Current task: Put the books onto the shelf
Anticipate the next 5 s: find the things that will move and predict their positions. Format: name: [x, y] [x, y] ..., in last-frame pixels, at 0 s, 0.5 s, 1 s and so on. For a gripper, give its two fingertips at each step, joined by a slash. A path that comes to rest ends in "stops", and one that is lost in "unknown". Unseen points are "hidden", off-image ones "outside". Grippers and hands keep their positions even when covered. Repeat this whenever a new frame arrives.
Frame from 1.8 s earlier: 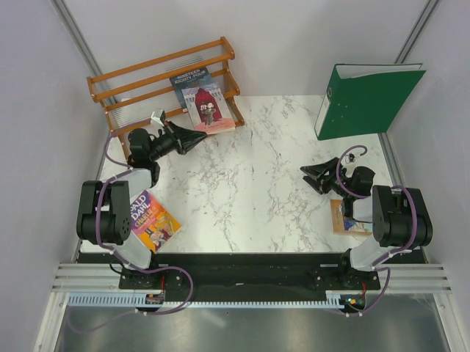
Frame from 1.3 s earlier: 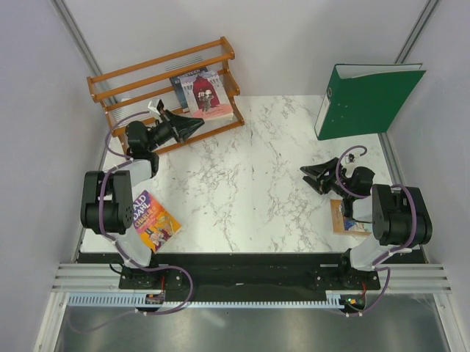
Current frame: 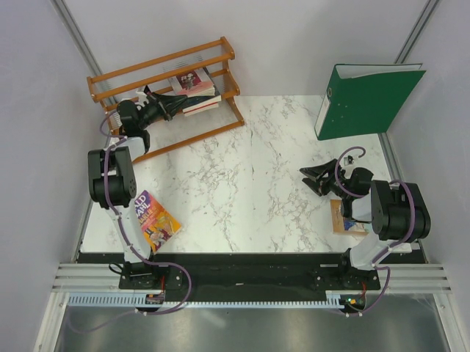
robot's left gripper: [187, 97]/[187, 97] [188, 101]/[188, 101] [189, 97]/[189, 97] [190, 101]/[188, 95] [191, 102]/[185, 88] [189, 101]/[188, 98] [190, 99]/[190, 99] [193, 93]/[193, 93] [197, 102]/[194, 92] [199, 105]/[195, 96] [199, 109]/[195, 101]

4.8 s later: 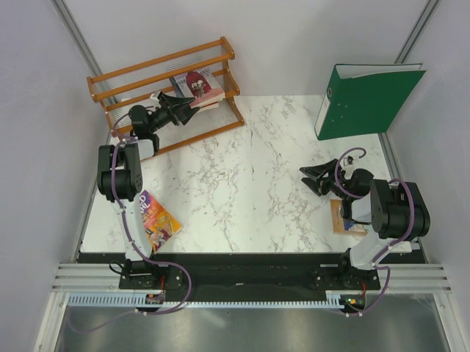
robot's left gripper: [199, 107]/[195, 99] [199, 111]/[195, 102] [199, 115]/[195, 105] [201, 123]/[200, 121] [197, 152]/[197, 152] [189, 155]/[189, 155] [192, 125]/[192, 125] [196, 117]/[196, 117] [188, 115]/[188, 115] [183, 110]/[183, 110] [182, 115]/[182, 115]
robot's right gripper: [301, 169]/[302, 178] [301, 168]/[302, 178] [301, 168]/[302, 178] [301, 168]/[302, 178] [300, 169]/[301, 179] [301, 169]/[301, 178] [307, 162]/[314, 171] [307, 168]/[315, 177] stops

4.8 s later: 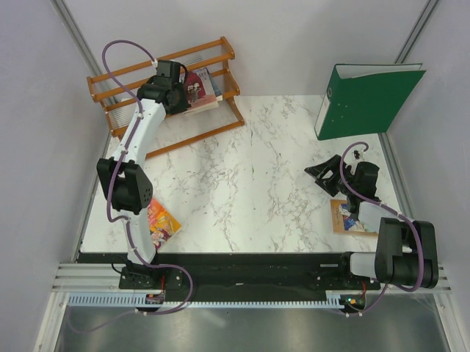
robot's left gripper: [184, 110]/[184, 110] [180, 120]/[180, 120] [181, 111]/[181, 111] [183, 109]/[183, 109] [180, 112]/[180, 112] [181, 113]/[181, 113] [184, 110]/[184, 110] [174, 125]/[174, 125] [169, 182]/[171, 181] [172, 206]/[178, 202] [153, 193]/[171, 181]

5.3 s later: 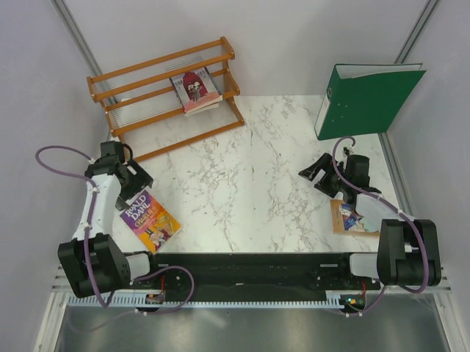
purple and orange Roald Dahl book: [151, 221] [151, 221] [151, 221] [157, 219] [174, 216] [190, 213] [205, 209] [214, 204] [224, 200] [230, 192] [233, 183]
robot's left gripper: [130, 205]/[149, 187] [125, 227]/[137, 204] [117, 228]/[129, 205] [122, 237]/[135, 216] [140, 229]/[151, 207] [168, 217]/[183, 198] [188, 209]/[204, 192] [207, 203]/[225, 188] [208, 201]/[226, 186] [200, 182]/[220, 171] [206, 191]/[219, 189]
robot's right gripper: [300, 173]/[314, 184] [299, 173]/[313, 184] [300, 174]/[313, 185] [301, 172]/[314, 184] [302, 172]/[315, 183] [286, 176]/[300, 185] [248, 189]/[262, 196] [233, 192]/[246, 198] [240, 193]/[240, 193] [248, 179]/[248, 179] [247, 173]/[247, 173]

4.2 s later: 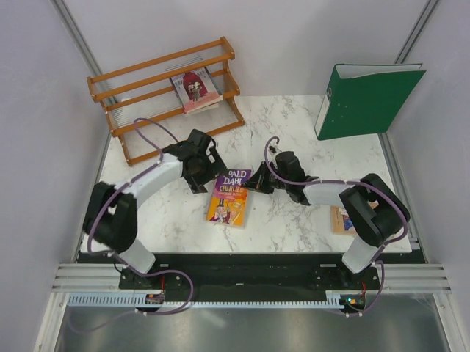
purple and orange Roald Dahl book: [229, 197] [232, 187] [233, 182] [234, 182] [233, 183] [233, 168] [218, 141] [197, 126] [187, 126] [179, 128] [169, 126]
robot's left gripper: [207, 190]/[227, 176] [199, 193]/[217, 186] [212, 197]/[220, 196] [213, 205]/[218, 204] [215, 207]/[216, 207] [219, 197]/[219, 197] [203, 161]/[203, 161] [186, 150]/[186, 149] [176, 149]/[176, 149] [167, 150]/[167, 150] [159, 150]/[159, 150]
robot's right gripper: [244, 186]/[244, 186] [247, 178]/[247, 178] [247, 173]/[247, 173] [249, 173]/[249, 173] [249, 172]/[250, 174] [254, 170]/[260, 175] [256, 172]/[263, 177] stops

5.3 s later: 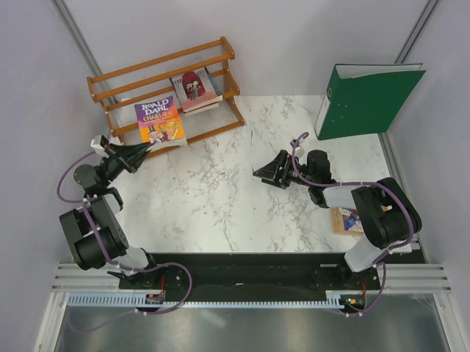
purple and orange Roald Dahl book: [160, 123] [148, 105] [150, 96] [154, 90] [156, 90] [159, 98] [164, 109] [175, 129] [203, 164] [211, 151] [217, 141]
robot's left gripper: [150, 144]/[149, 144] [138, 124]/[138, 124] [143, 118]/[142, 117] [147, 109]/[146, 109] [150, 107]/[150, 107] [153, 115]/[153, 114] [155, 124]/[155, 123] [167, 154]/[167, 154] [193, 189]/[193, 189] [197, 164]/[197, 163] [206, 155]/[206, 155]
robot's right gripper: [255, 173]/[262, 179] [254, 174]/[262, 180] [254, 173]/[262, 179] [254, 173]/[261, 179] [254, 173]/[261, 179] [254, 174]/[261, 180] [254, 174]/[261, 180] [254, 174]/[261, 180] [256, 173]/[266, 179] [268, 166]/[284, 170] [269, 169]/[285, 172]

